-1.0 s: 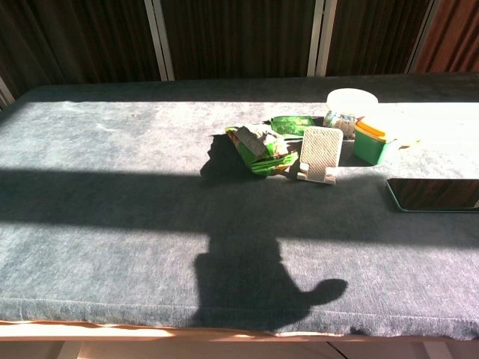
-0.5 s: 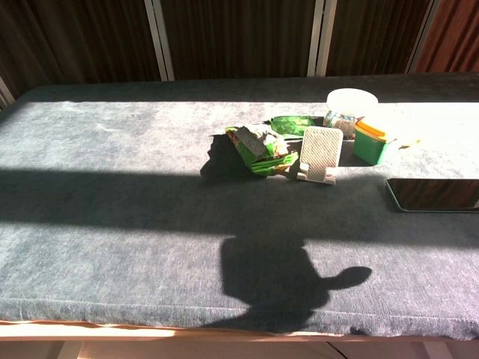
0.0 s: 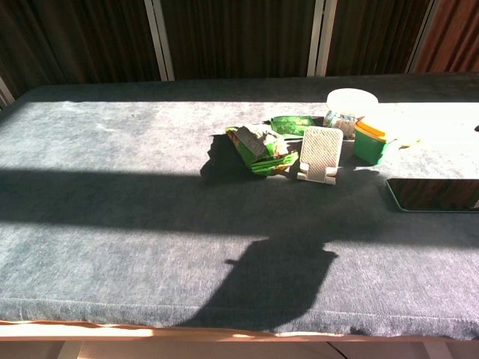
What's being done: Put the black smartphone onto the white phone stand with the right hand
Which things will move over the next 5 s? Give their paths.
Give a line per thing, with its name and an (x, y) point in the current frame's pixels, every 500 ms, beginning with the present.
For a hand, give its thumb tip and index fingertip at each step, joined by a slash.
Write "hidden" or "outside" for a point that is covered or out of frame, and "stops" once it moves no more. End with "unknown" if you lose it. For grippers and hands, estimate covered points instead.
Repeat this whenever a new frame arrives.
black smartphone: (443, 195) (443, 195) (442, 194) (442, 194) (443, 194) (445, 195) (446, 193) (454, 154) (427, 107) (367, 70) (342, 105)
right hand: outside (464, 211)/(439, 166) (453, 213)/(433, 174) (450, 215)/(429, 178) (454, 216)/(433, 179) (457, 217)/(435, 179) (460, 215)/(437, 177) (471, 175)/(450, 130) (452, 119)/(416, 77) (395, 63)/(340, 35) (365, 94)/(309, 74)

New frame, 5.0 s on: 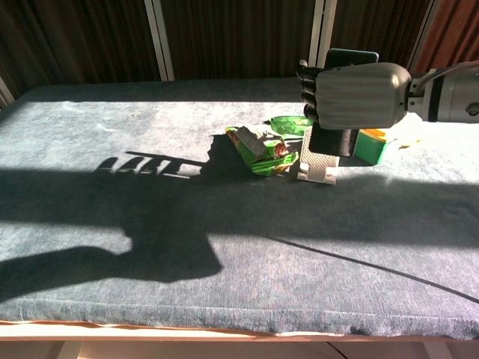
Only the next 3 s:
black smartphone: (342, 105) (329, 117) (326, 128) (326, 130) stops
right hand: (365, 94)/(309, 74) (353, 107)/(295, 87) (349, 118)/(291, 99) (348, 120)/(291, 100) (350, 122)/(289, 101) (353, 122)/(285, 97) (355, 122)/(279, 97)

